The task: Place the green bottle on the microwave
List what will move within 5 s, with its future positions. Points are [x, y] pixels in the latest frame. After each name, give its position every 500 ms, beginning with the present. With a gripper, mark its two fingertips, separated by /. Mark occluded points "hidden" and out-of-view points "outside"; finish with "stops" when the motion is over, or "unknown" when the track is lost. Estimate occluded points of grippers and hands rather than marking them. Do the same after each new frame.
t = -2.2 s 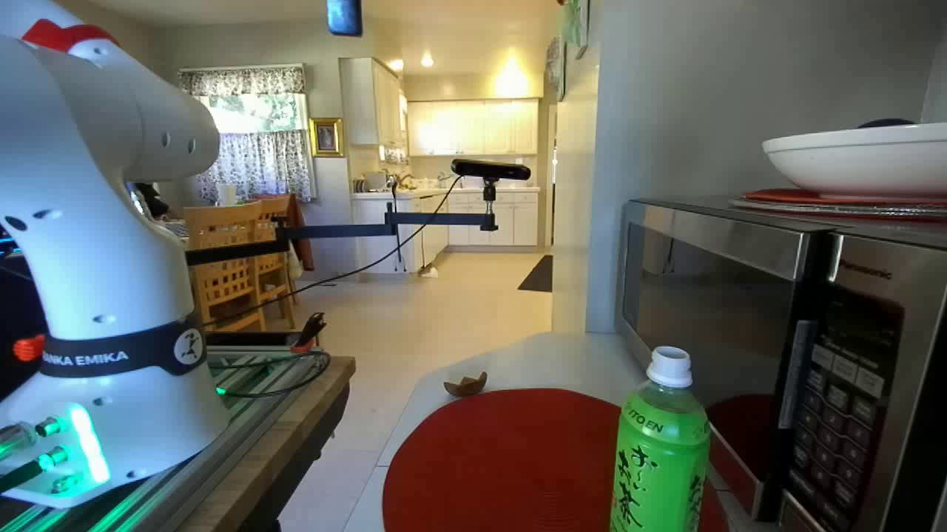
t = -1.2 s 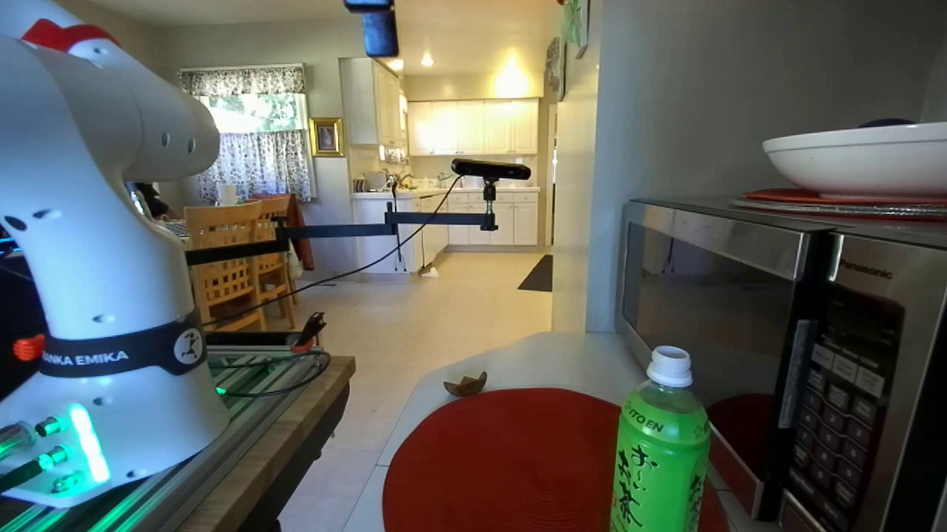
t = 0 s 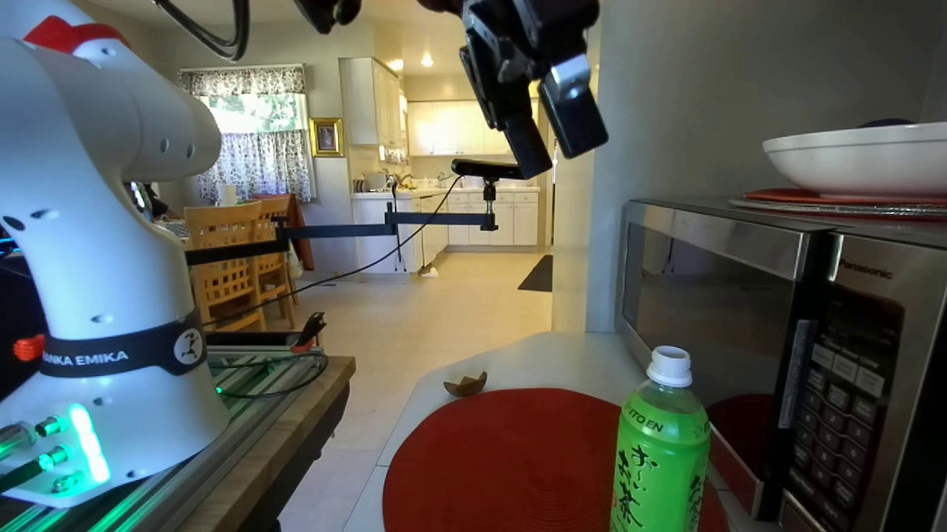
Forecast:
gripper: [589, 149]/[541, 174] [590, 235]/[548, 232] [612, 301]/[567, 280] [624, 315]/[577, 291] [648, 372]/[601, 335] [670, 378]/[621, 342] [677, 375]/[628, 340] [678, 376]/[630, 342] [687, 395]/[639, 356] [687, 394]/[664, 375] [678, 383]/[677, 382]

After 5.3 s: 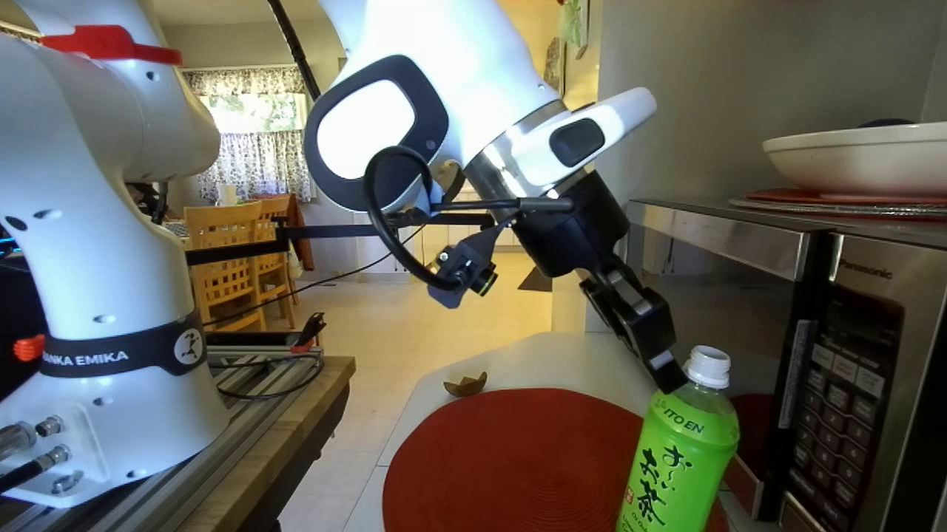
green tea bottle: [678, 473] [673, 474] [666, 476] [666, 476] [666, 476] [666, 476] [666, 476] [666, 476] [673, 481] [697, 459] [731, 401]
gripper: [675, 384]/[674, 384] [677, 370]/[652, 352] [664, 342]/[618, 313] [660, 354]/[615, 322] [680, 371]/[631, 335] [684, 374]/[633, 340] [697, 382]/[644, 345] [706, 392]/[652, 354] [709, 394]/[683, 377] [711, 393]/[686, 376] [776, 296]/[742, 290]

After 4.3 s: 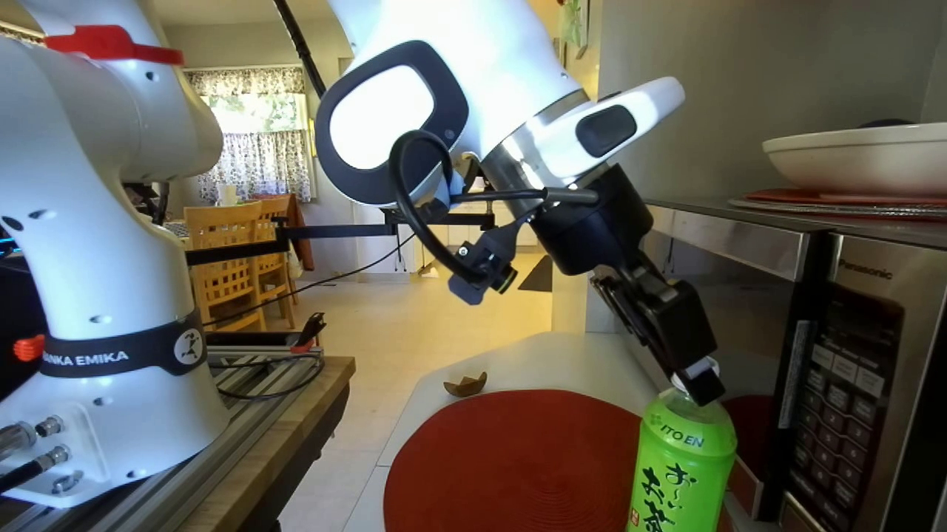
green tea bottle: [681, 486] [715, 428] [721, 353] [757, 241] [814, 121] [875, 84] [946, 81] [946, 89] hidden hidden hidden
gripper: [710, 395]/[685, 378] [741, 358]/[712, 345] [761, 242]/[728, 242] [800, 107]/[761, 124] outside outside outside outside outside outside outside

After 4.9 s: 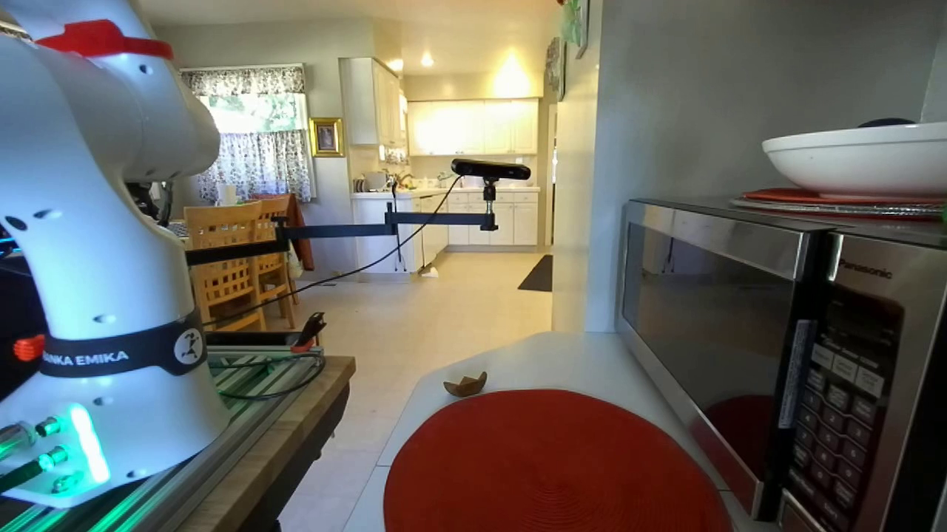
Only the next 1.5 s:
gripper: outside outside [680, 60]/[637, 89] [654, 115]/[621, 128]

